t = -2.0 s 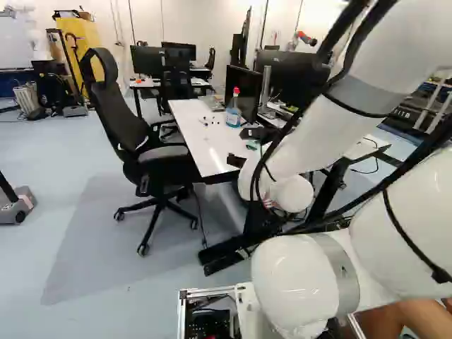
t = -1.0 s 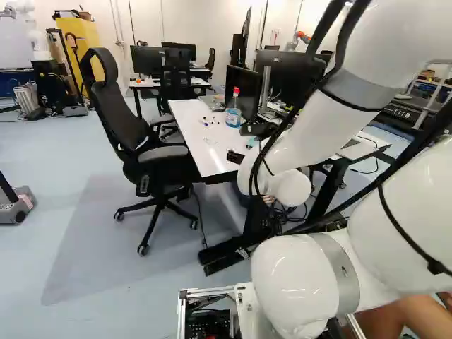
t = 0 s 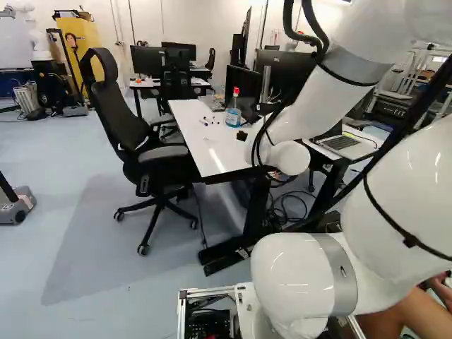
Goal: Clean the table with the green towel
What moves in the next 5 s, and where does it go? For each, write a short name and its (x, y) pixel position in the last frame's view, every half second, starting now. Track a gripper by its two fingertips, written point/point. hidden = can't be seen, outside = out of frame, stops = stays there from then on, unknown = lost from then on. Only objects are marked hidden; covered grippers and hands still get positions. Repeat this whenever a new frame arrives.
robot's right gripper: (242, 134)/(271, 135) (247, 133)/(276, 136) (252, 134)/(279, 137) (254, 135)/(280, 138) (256, 136)/(280, 139) (256, 136)/(279, 139) stops

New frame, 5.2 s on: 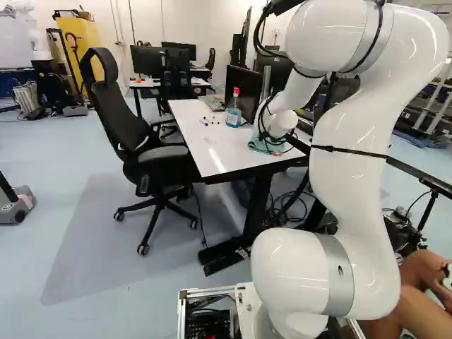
green towel: (268, 143) (268, 143) (265, 141) (262, 139) (258, 137) (254, 133) (249, 131) (241, 129) (232, 129) (226, 130) (225, 131)
robot's right gripper: (258, 139)/(273, 141) (265, 140)/(266, 141) (265, 139)/(266, 139) (261, 133)/(262, 133) (254, 128)/(255, 128) (255, 122)/(255, 122) (250, 120)/(251, 120) (242, 119)/(242, 119) (232, 118)/(233, 118) (226, 119)/(227, 119) (223, 119)/(224, 119)

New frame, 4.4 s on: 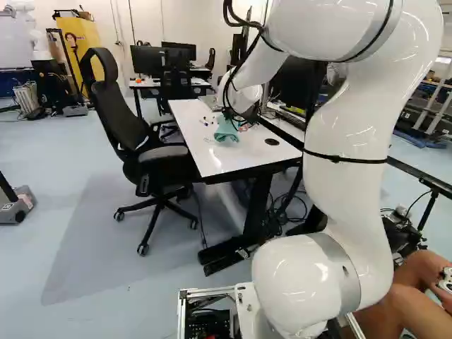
green towel: (227, 129) (226, 131) (224, 132) (223, 133) (224, 136) (224, 137) (225, 137) (225, 138) (225, 138) (225, 138) (221, 137)
robot's right gripper: (227, 119)/(228, 119) (223, 119)/(224, 119) (223, 119)/(224, 119) (223, 123)/(224, 123) (222, 128)/(223, 127) (222, 129)/(223, 129) (223, 133)/(224, 133) (223, 137)/(224, 137) (224, 138)/(225, 138) (224, 139)/(225, 139) (219, 137)/(220, 137)

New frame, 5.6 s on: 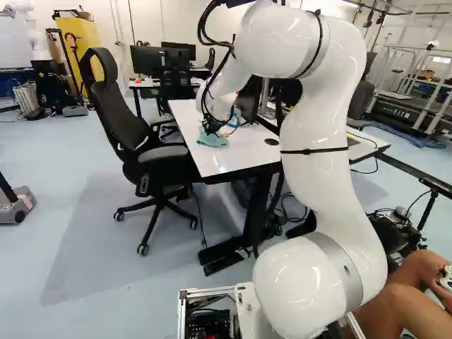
green towel: (212, 137) (210, 139) (215, 142) (222, 141) (223, 137) (219, 134) (213, 133) (209, 135) (213, 138) (218, 139) (221, 139)
robot's right gripper: (208, 136)/(209, 136) (205, 139)/(206, 139) (213, 142)/(214, 142) (221, 140)/(222, 140) (221, 137)/(222, 137) (215, 133)/(215, 133) (206, 133)/(207, 132) (202, 135)/(203, 135) (207, 138)/(208, 138) (217, 139)/(217, 139) (220, 137)/(221, 137)

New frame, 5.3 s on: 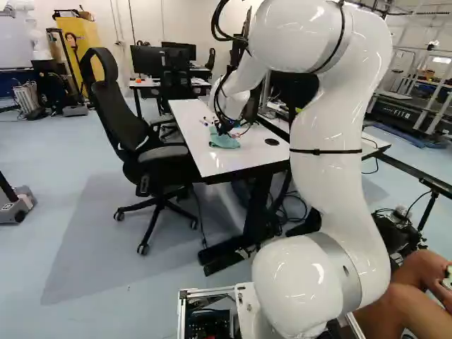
green towel: (223, 138) (222, 143) (220, 151) (220, 153) (220, 152) (222, 150) (230, 147) (239, 145) (247, 145) (256, 145) (266, 145)
robot's right gripper: (220, 136)/(221, 136) (219, 137)/(220, 137) (218, 142)/(219, 142) (218, 142)/(219, 142) (218, 142)/(219, 142) (221, 139)/(222, 139) (231, 137)/(232, 137) (240, 136)/(241, 136) (249, 135)/(250, 135) (258, 135)/(259, 135) (268, 135)/(269, 135)

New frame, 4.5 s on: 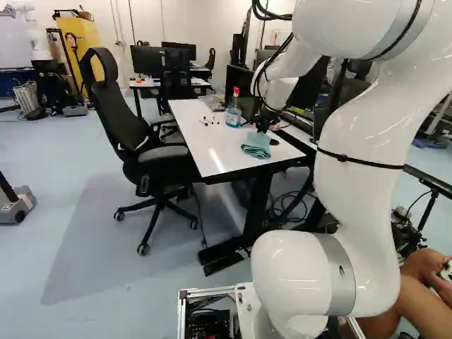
green towel: (256, 145) (266, 145) (273, 145) (278, 146) stops
robot's right gripper: (258, 135)/(259, 135) (268, 135)/(269, 135) (277, 136)/(278, 136) (281, 136)/(282, 136) (272, 132)/(292, 137) (270, 131)/(295, 137) (269, 131)/(294, 137) (266, 132)/(291, 137) (260, 133)/(285, 138) (251, 137)/(278, 140) (243, 143)/(270, 145)

